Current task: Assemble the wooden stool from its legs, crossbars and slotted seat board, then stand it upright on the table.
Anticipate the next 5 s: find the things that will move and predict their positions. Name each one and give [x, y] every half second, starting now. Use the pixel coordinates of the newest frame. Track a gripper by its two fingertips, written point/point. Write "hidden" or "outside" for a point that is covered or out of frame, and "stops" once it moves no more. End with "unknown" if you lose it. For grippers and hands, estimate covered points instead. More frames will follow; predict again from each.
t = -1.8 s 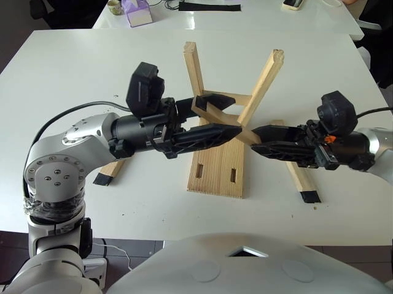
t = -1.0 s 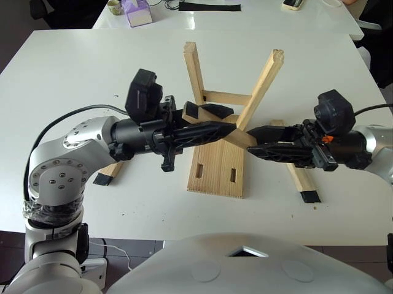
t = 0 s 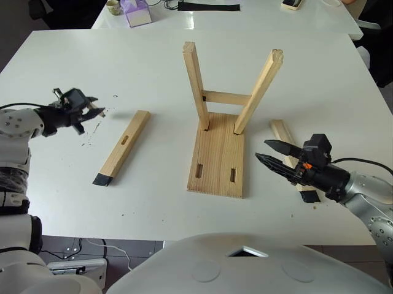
wooden crossbar with black ends: [93, 108] [103, 145] [122, 153] [122, 136] [123, 127] [120, 130] [119, 132] [120, 135] [123, 134] [124, 132] [127, 134]
slotted wooden leg: [123, 147] [128, 150] [139, 148] [139, 148] [139, 148] [139, 148] [138, 148] [136, 150] [136, 151] [137, 150] [140, 151]
left gripper: [98, 99]/[105, 108] [113, 138]/[115, 149] [130, 145]/[132, 155] [128, 127]/[132, 136] [128, 118]/[134, 126] [125, 120]/[131, 128] [123, 122]/[129, 131] [126, 126]/[131, 135] [130, 126]/[134, 135] [132, 123]/[136, 132] [135, 132]/[141, 143]
right gripper: [264, 142]/[255, 154] [269, 139]/[258, 150] [268, 138]/[257, 149] [278, 135]/[266, 145] [284, 133]/[271, 143] [283, 133]/[270, 143] [282, 134]/[269, 143] [281, 134]/[268, 143] [276, 135]/[263, 144] [273, 136]/[260, 146] [272, 136]/[259, 146]

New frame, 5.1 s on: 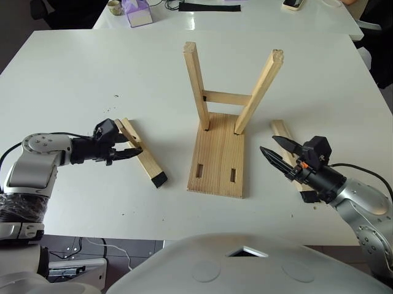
wooden crossbar with black ends: [129, 135] [121, 132] [122, 128] [121, 128] [119, 129] [119, 129] [120, 129] [119, 128] [128, 124] [132, 125] [133, 125]
slotted wooden leg: [142, 153] [137, 148] [135, 146] [135, 146] [135, 146] [135, 145] [136, 144] [134, 144] [138, 143] [143, 145] [143, 145]
left gripper: [136, 138]/[143, 150] [119, 105]/[129, 119] [111, 70]/[121, 81] [121, 74]/[133, 84] [116, 63]/[128, 72] [104, 34]/[116, 44] [142, 79]/[153, 92] [161, 108]/[171, 128] [142, 152]/[149, 170] [119, 141]/[128, 158] [126, 144]/[139, 156]
right gripper: [272, 137]/[259, 146] [273, 137]/[260, 146] [274, 136]/[261, 146] [272, 134]/[260, 145] [272, 131]/[261, 142] [275, 122]/[263, 133] [272, 122]/[261, 133] [274, 126]/[262, 137] [276, 132]/[263, 142] [280, 138]/[266, 148] [285, 140]/[271, 149]

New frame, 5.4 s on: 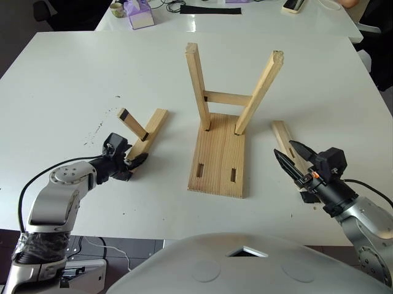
wooden crossbar with black ends: [133, 125] [135, 69] [138, 12] [161, 51] [171, 71] [175, 85] [197, 51] [232, 92] [226, 145] [220, 156] [220, 144]
slotted wooden leg: [143, 145] [158, 95] [172, 45] [232, 71] [248, 91] [249, 101] [267, 75] [285, 109] [270, 153] [261, 160] [259, 147]
slotted wooden seat board: [218, 154] [218, 154] [218, 154] [218, 154] [218, 154] [218, 154] [218, 154] [218, 154] [218, 154] [219, 151] [219, 142]
slotted wooden leg: [196, 87] [196, 87] [196, 87] [196, 87] [196, 87] [196, 87] [196, 87] [196, 87] [198, 86] [198, 84] [197, 77]
slotted wooden leg: [259, 92] [259, 92] [259, 92] [259, 92] [259, 92] [259, 92] [259, 92] [259, 92] [260, 93] [258, 89] [254, 80]
wooden crossbar with black ends: [227, 98] [227, 98] [227, 98] hidden hidden [227, 98] [227, 98] [227, 98] [229, 98] [228, 95] [225, 86]
left gripper: [132, 146]/[149, 154] [145, 95]/[165, 110] [158, 45]/[182, 66] [199, 87]/[217, 112] [210, 107]/[226, 132] [212, 116]/[228, 140] [207, 104]/[216, 127] [157, 102]/[172, 116] [152, 99]/[169, 113] [157, 99]/[173, 114] [160, 92]/[176, 106]
right gripper: [289, 141]/[274, 149] [288, 100]/[277, 118] [287, 60]/[280, 87] [245, 62]/[244, 98] [226, 83]/[225, 122] [223, 95]/[223, 126] [241, 71]/[234, 95] [266, 103]/[260, 124] [255, 146]/[252, 166] [247, 153]/[246, 173] [246, 140]/[245, 159]

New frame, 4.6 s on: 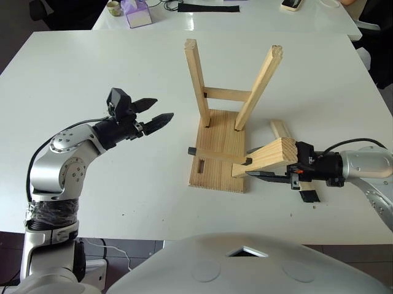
wooden crossbar with black ends: [220, 156] [220, 142] stops
slotted wooden leg: [260, 160] [259, 144] stops
slotted wooden leg: [295, 161] [295, 161] [295, 161] [295, 161] [293, 160] [290, 159] [315, 61] [296, 31] [255, 52] [220, 78] [214, 87]
slotted wooden seat board: [220, 151] [219, 140] stops
slotted wooden leg: [198, 84] [196, 75] stops
slotted wooden leg: [258, 88] [254, 78] stops
wooden crossbar with black ends: [227, 94] [224, 85] stops
left gripper: [158, 100]/[174, 114] [160, 90]/[177, 104] [154, 93]/[172, 105] [142, 99]/[162, 109] [136, 99]/[156, 108] [129, 98]/[151, 107] [161, 51]/[184, 69] [200, 33]/[214, 64] [224, 42]/[232, 81] [237, 56]/[243, 98] [240, 66]/[249, 105]
right gripper: [246, 153]/[245, 172] [246, 137]/[244, 156] [278, 147]/[270, 167] [303, 151]/[290, 168] [305, 162]/[290, 172] [306, 172]/[291, 177] [332, 84]/[312, 95] [321, 62]/[306, 85] [297, 87]/[287, 117] [280, 115]/[271, 144] [276, 122]/[267, 153]

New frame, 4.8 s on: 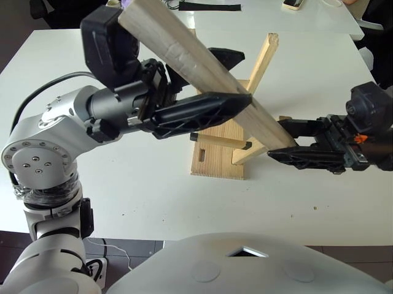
wooden crossbar with black ends: [221, 140] [221, 140] [221, 140] [221, 140] [223, 139] [229, 137] [230, 137] [230, 137] [230, 133] [232, 128] [233, 123]
slotted wooden leg: [260, 142] [260, 142] [260, 142] [260, 142] [263, 140] [269, 135] [270, 135] [270, 135] [270, 130] [272, 125] [271, 119]
slotted wooden leg: [215, 83] [212, 92] [211, 99] [211, 100] [190, 69] [117, 59] [141, 108] [172, 136] [180, 134] [186, 125] [192, 118]
slotted wooden seat board: [219, 140] [219, 140] [219, 140] [219, 140] [219, 138] [223, 137] [223, 137] [223, 137] [224, 134] [226, 130] [227, 126]
slotted wooden leg: [197, 74] [197, 74] [197, 74] [197, 74] [197, 73] [197, 73] [197, 73] [197, 73] [197, 71] [199, 68] [199, 65]
slotted wooden leg: [255, 77] [255, 77] [255, 77] [255, 77] [255, 76] [254, 73] [254, 72] [254, 72] [254, 69] [255, 66] [254, 63]
wooden crossbar with black ends: [225, 84] [225, 84] [225, 84] [225, 84] [225, 83] [225, 81] [225, 81] [225, 81] [225, 78] [226, 74] [226, 71]
left gripper: [245, 56]/[252, 98] [232, 82]/[244, 116] [227, 93]/[238, 124] [232, 87]/[236, 120] [211, 60]/[214, 89] [136, 52]/[142, 77] [152, 100]/[158, 122] [178, 127]/[183, 147] [186, 126]/[190, 145] [192, 119]/[195, 137] [197, 112]/[201, 129]
right gripper: [276, 122]/[267, 153] [276, 123]/[267, 155] [275, 124]/[268, 156] [276, 125]/[268, 158] [278, 120]/[269, 160] [329, 102]/[320, 132] [336, 98]/[327, 123] [328, 100]/[320, 124] [319, 104]/[312, 127] [311, 107]/[303, 132] [302, 105]/[292, 128]

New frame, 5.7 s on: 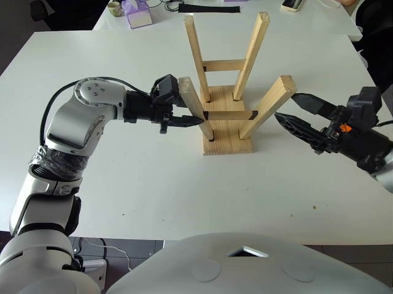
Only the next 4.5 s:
wooden crossbar with black ends: [230, 115] [247, 113] [247, 113] [245, 113] [242, 112] [236, 113] [230, 118] [239, 123] [257, 115] [271, 109]
slotted wooden leg: [266, 110] [282, 105] [282, 105] [280, 104] [277, 102] [271, 104] [266, 111] [272, 115] [279, 102] [285, 91]
slotted wooden leg: [196, 110] [214, 109] [214, 109] [214, 110] [210, 110] [204, 111] [198, 114] [209, 121] [237, 128] [260, 133]
slotted wooden seat board: [225, 120] [236, 118] [236, 118] [234, 118] [232, 118] [228, 119] [224, 121] [226, 128] stops
slotted wooden leg: [198, 60] [207, 59] [206, 59] [203, 61] [199, 60] [195, 60] [195, 61] [197, 70] [189, 86] [182, 98]
slotted wooden leg: [251, 57] [259, 53] [258, 53] [254, 53] [250, 52] [247, 53] [248, 57] [248, 64] [231, 64] [217, 65]
wooden crossbar with black ends: [224, 65] [233, 62] [232, 62] [228, 63] [224, 62] [221, 64] [221, 66] [223, 75] [212, 82] [203, 88]
left gripper: [200, 105]/[204, 121] [217, 104]/[223, 120] [217, 104]/[223, 121] [217, 105]/[222, 122] [213, 105]/[219, 121] [208, 108]/[214, 127] [203, 119]/[210, 143] [191, 133]/[195, 159] [225, 130]/[233, 158] [253, 127]/[264, 157]
right gripper: [290, 96]/[274, 113] [249, 46]/[237, 86] [233, 35]/[220, 44] [226, 92]/[220, 92] outside [296, 69]/[272, 81] [297, 70]/[266, 89] [300, 114]/[280, 135] [293, 114]/[275, 135] [287, 114]/[271, 135]

